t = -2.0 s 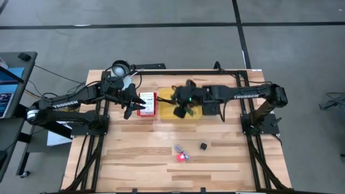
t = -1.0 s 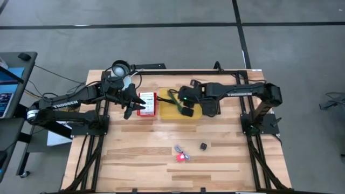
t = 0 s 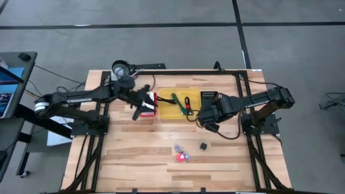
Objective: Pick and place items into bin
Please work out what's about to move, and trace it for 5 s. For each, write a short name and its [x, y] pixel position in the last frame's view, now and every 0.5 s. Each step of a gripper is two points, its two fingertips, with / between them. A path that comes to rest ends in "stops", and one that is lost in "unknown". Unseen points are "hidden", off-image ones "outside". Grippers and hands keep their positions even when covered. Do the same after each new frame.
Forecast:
grey bundled cable: [182, 153] [182, 153] [182, 153] [182, 153] [182, 153] [182, 153] [182, 153] [183, 152] [182, 153] [181, 149] [182, 140]
robot's left gripper: [158, 107]/[157, 111] [164, 128]/[162, 132] [168, 139]/[165, 143] [170, 139]/[167, 143] [177, 146]/[174, 148] [178, 148]/[175, 150] [180, 147]/[176, 150] [181, 147]/[176, 151] [179, 150]/[175, 154] [177, 148]/[176, 149] [179, 140]/[179, 140]
robot's right gripper: [213, 114]/[214, 110] [214, 118]/[215, 114] [206, 135]/[206, 130] [210, 132]/[209, 128] [211, 132]/[210, 128] [213, 135]/[212, 130] stops

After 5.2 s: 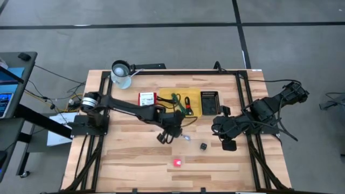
grey bundled cable: [183, 136] [179, 113] [176, 99] stops
robot's left gripper: [179, 131]/[179, 131] [176, 98]/[176, 99] [175, 94]/[174, 98] [171, 98]/[170, 102] [162, 89]/[163, 94] [157, 88]/[157, 93] [157, 89]/[157, 94] [156, 89]/[157, 94] [156, 93]/[156, 98] stops
robot's right gripper: [213, 135]/[213, 130] [213, 134]/[213, 130] [214, 134]/[214, 129] [218, 132]/[219, 127] [208, 148]/[212, 140] [200, 153]/[205, 145] [204, 155]/[208, 146] [205, 154]/[209, 146] [204, 153]/[208, 144] [202, 151]/[206, 143] [201, 150]/[205, 141]

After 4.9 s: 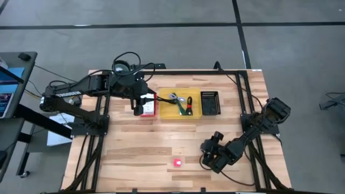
robot's left gripper: [156, 94]/[156, 99] [156, 94]/[156, 99] [156, 94]/[156, 99] [156, 94]/[156, 99] [155, 95]/[155, 100] [155, 95]/[155, 100] [155, 95]/[155, 101] [155, 98]/[155, 104] [155, 98]/[155, 104] [154, 99]/[154, 105] [151, 102]/[150, 107]
robot's right gripper: [202, 150]/[205, 142] [202, 149]/[205, 142] [201, 149]/[203, 144] [198, 145]/[200, 141] [201, 136]/[203, 131] [209, 108]/[212, 104] [213, 97]/[216, 93] [210, 99]/[212, 94] [208, 102]/[211, 95] [209, 107]/[213, 100] [205, 127]/[206, 118]

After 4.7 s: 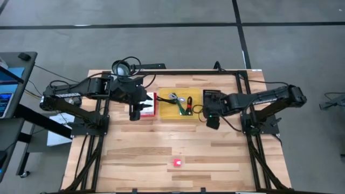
robot's left gripper: [153, 100]/[153, 105] [149, 104]/[149, 109] [148, 109]/[149, 113] [150, 114]/[151, 119] [151, 117]/[151, 121] stops
robot's right gripper: [209, 115]/[212, 107] [198, 137]/[199, 128] [188, 152]/[188, 142] [178, 162]/[179, 152] [180, 164]/[181, 155] [179, 166]/[180, 157] [179, 164]/[179, 155] [179, 165]/[179, 156] [180, 166]/[181, 157] [178, 168]/[179, 159] [176, 165]/[177, 157]

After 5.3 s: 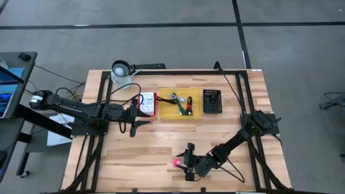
pink charger cube: [177, 163] [177, 163] [177, 163] [177, 162] [177, 161] [177, 157] [180, 146] [189, 131] [205, 110] hidden hidden
robot's right gripper: [176, 166]/[176, 157] [175, 167]/[176, 158] [175, 167]/[176, 158] [176, 166]/[176, 158] [176, 164]/[177, 159] [176, 161]/[176, 156] [178, 151]/[179, 146] [189, 134]/[190, 129] [204, 111]/[207, 106] [212, 103]/[215, 99] [213, 102]/[216, 98]

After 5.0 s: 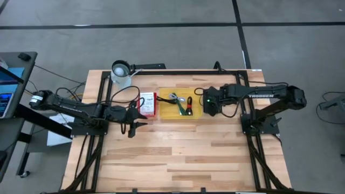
robot's left gripper: [148, 119]/[148, 123] [147, 120]/[147, 124] [147, 119]/[147, 124] [152, 122]/[151, 127] [146, 118]/[145, 124] [132, 113]/[131, 118] [134, 117]/[133, 121] [135, 118]/[135, 122] [135, 110]/[136, 114] stops
robot's right gripper: [213, 102]/[216, 98] [212, 103]/[216, 99] [211, 104]/[215, 99] [185, 109]/[190, 105] [195, 134]/[185, 129] [248, 124]/[237, 117] [238, 137]/[230, 130] [236, 136]/[228, 130] [223, 131]/[218, 124] [218, 123]/[216, 117] [218, 123]/[216, 117]

